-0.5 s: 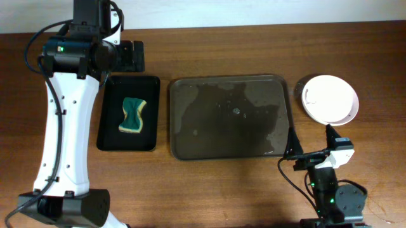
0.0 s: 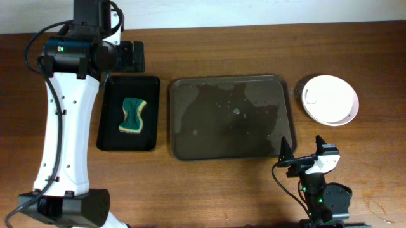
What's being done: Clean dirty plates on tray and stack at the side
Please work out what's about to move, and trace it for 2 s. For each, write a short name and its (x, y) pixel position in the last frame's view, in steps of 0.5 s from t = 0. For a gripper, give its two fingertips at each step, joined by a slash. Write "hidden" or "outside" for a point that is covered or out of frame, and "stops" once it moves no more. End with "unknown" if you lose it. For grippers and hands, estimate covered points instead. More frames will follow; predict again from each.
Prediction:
robot's left gripper: (101, 57)/(139, 58) (73, 61)/(118, 59) (86, 133)/(128, 135) (105, 143)/(140, 146) (105, 143)/(140, 146)

